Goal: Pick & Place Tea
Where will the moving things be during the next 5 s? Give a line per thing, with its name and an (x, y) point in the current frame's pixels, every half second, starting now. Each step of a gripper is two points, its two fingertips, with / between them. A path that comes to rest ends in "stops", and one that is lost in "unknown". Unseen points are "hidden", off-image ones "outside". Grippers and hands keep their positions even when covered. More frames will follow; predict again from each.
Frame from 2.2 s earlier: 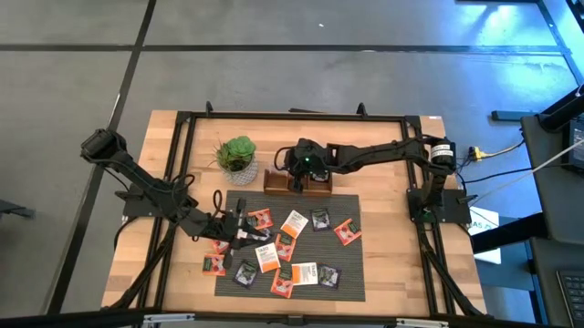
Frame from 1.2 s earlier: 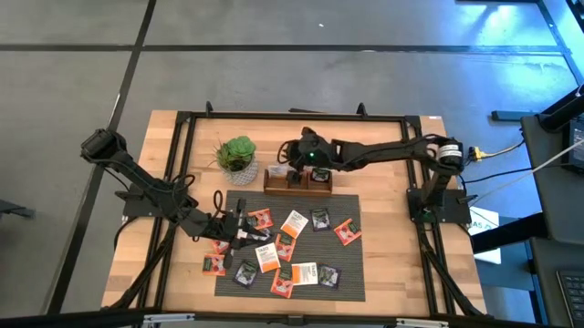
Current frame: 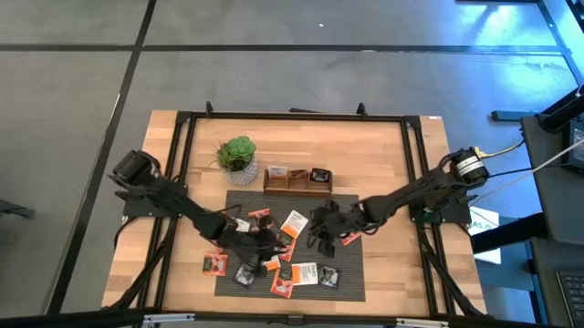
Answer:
robot's left gripper: (288, 248)/(287, 252) (293, 237)/(293, 240) (288, 230)/(289, 234) (288, 232)/(289, 236) stops
robot's right gripper: (310, 235)/(310, 231) (303, 226)/(307, 218) (300, 220)/(305, 212) (302, 220)/(307, 213) (301, 226)/(306, 219) (300, 233)/(304, 227) (293, 232)/(294, 227) (297, 234)/(299, 230) (293, 232)/(297, 224) (290, 226)/(293, 218) (298, 232)/(300, 224)

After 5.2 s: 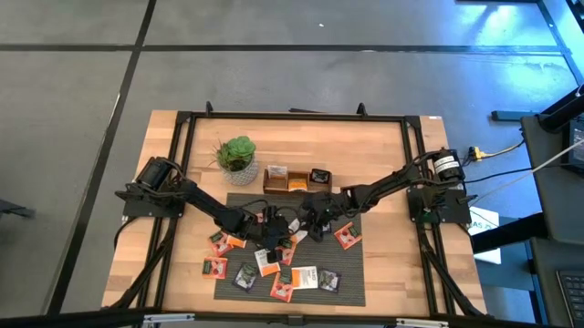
robot's left gripper: (287, 236)/(287, 239) (287, 236)/(287, 239) (286, 237)/(287, 241) (286, 245)/(286, 249) (284, 250)/(283, 254) (287, 247)/(287, 251) (289, 241)/(289, 246) (293, 226)/(294, 240) (293, 221)/(295, 233) (297, 220)/(298, 226) (297, 223)/(297, 223)
robot's right gripper: (300, 230)/(302, 222) (302, 230)/(303, 226) (302, 228)/(302, 228) (300, 224)/(300, 223) (303, 222)/(303, 222) (311, 232)/(311, 232) (309, 233)/(309, 232) (306, 233)/(306, 233) (301, 233)/(301, 233) (300, 230)/(300, 230) (299, 228)/(299, 227)

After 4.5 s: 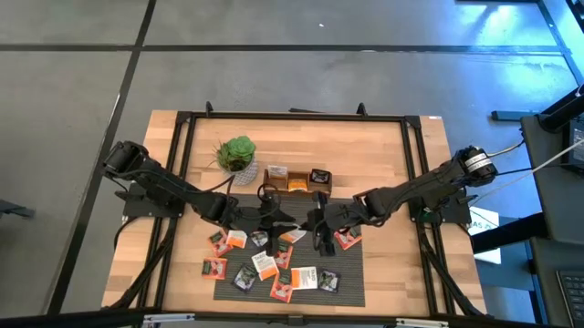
white and orange tea packet: (293, 234) (293, 231) (291, 228) (282, 213) (279, 206) (278, 203) (278, 203) (291, 190) (285, 178) (281, 177) (279, 176)
robot's left gripper: (297, 220)/(298, 226) (297, 223)/(297, 223) (297, 221)/(297, 221) (281, 209)/(281, 209) (280, 199)/(280, 199) (280, 198)/(280, 198) (280, 197)/(280, 197) (275, 209)/(275, 218) (267, 245)/(263, 253) stops
robot's right gripper: (300, 230)/(300, 230) (299, 228)/(299, 227) (300, 228)/(300, 226) (305, 218)/(304, 204) (287, 203)/(285, 192) (285, 202)/(284, 198) (284, 197)/(284, 197) (288, 185)/(288, 184) (284, 170)/(284, 169) stops

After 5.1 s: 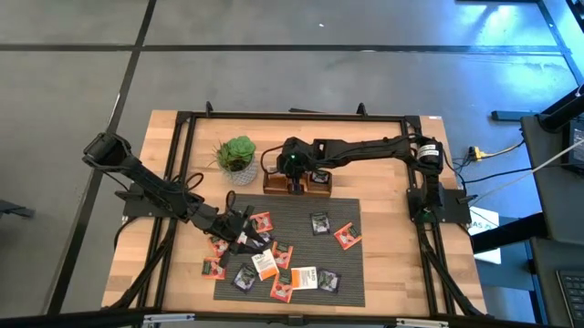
robot's left gripper: (267, 245)/(263, 253) (267, 245)/(263, 253) (267, 245)/(263, 253) (265, 247)/(262, 255) (264, 248)/(260, 256) (264, 248)/(260, 256) (264, 248)/(260, 256) (264, 248)/(260, 256) (264, 248)/(260, 256) (266, 243)/(263, 251) (279, 261)/(276, 270)
robot's right gripper: (281, 173)/(281, 172) (281, 171)/(282, 166) (285, 169)/(286, 162) (298, 208)/(297, 200) (297, 201)/(296, 193) (296, 202)/(296, 195) (296, 198)/(296, 191) (296, 186)/(297, 179) (294, 176)/(295, 169) (293, 187)/(294, 179) (312, 220)/(314, 213)

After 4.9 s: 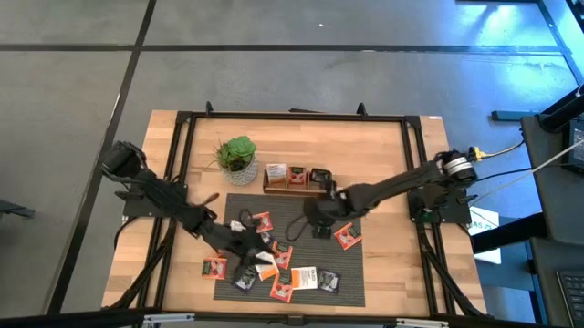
red tea packet: (282, 255) (282, 255) (282, 255) (282, 255) (282, 255) (282, 254) (282, 254) (283, 250) (283, 243) (290, 191) (299, 176)
robot's left gripper: (276, 256)/(273, 265) (284, 267)/(282, 276) (277, 264)/(277, 272) (278, 263)/(277, 271) (278, 261)/(278, 269) stops
robot's right gripper: (312, 213)/(313, 206) (302, 238)/(304, 231) (292, 247)/(293, 241) (289, 251)/(291, 246) (290, 251)/(293, 246) (291, 253)/(293, 247) (292, 252)/(293, 249) (293, 246)/(293, 246) (292, 237)/(292, 237) (299, 190)/(300, 190) (307, 172)/(307, 172)

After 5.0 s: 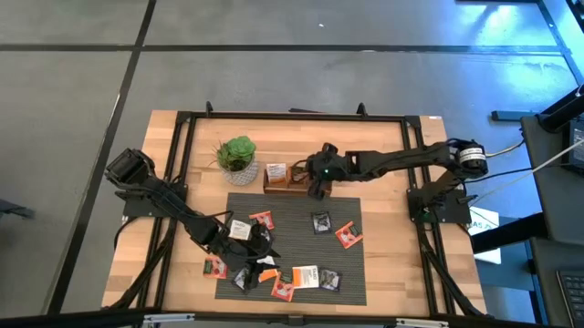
robot's left gripper: (281, 258)/(280, 267) (281, 258)/(280, 266) (282, 257)/(281, 266) (287, 254)/(286, 263) (291, 248)/(290, 257) (308, 237)/(307, 246) (321, 229)/(321, 237) (316, 227)/(317, 235) stops
robot's right gripper: (307, 172)/(307, 172) (306, 173)/(307, 172) (305, 171)/(307, 167) (306, 204)/(308, 199) (331, 219)/(333, 215) (349, 217)/(351, 215) (332, 212)/(336, 206) (325, 215)/(331, 207) (324, 219)/(328, 214) stops

